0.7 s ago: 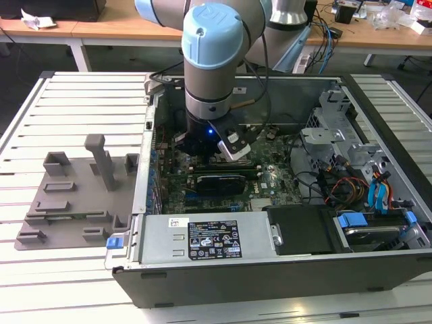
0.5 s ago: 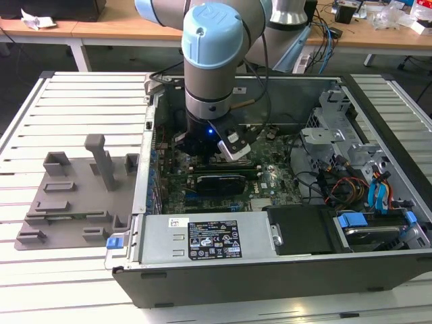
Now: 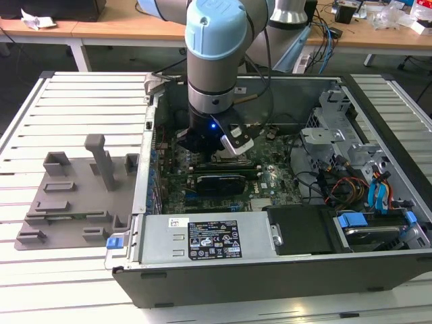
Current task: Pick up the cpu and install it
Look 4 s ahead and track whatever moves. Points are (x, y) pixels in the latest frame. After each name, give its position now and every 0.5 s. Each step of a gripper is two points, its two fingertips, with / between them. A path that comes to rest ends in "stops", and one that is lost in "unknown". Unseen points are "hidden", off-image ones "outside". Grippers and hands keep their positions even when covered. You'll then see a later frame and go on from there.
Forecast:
gripper: (209, 162)/(208, 162) (210, 159)/(209, 159) (212, 156)/(211, 156) (216, 153)/(215, 153) (219, 151)/(219, 151) (225, 152)/(225, 152) (229, 153)/(228, 153) (230, 152)/(230, 152) (231, 149)/(230, 149)

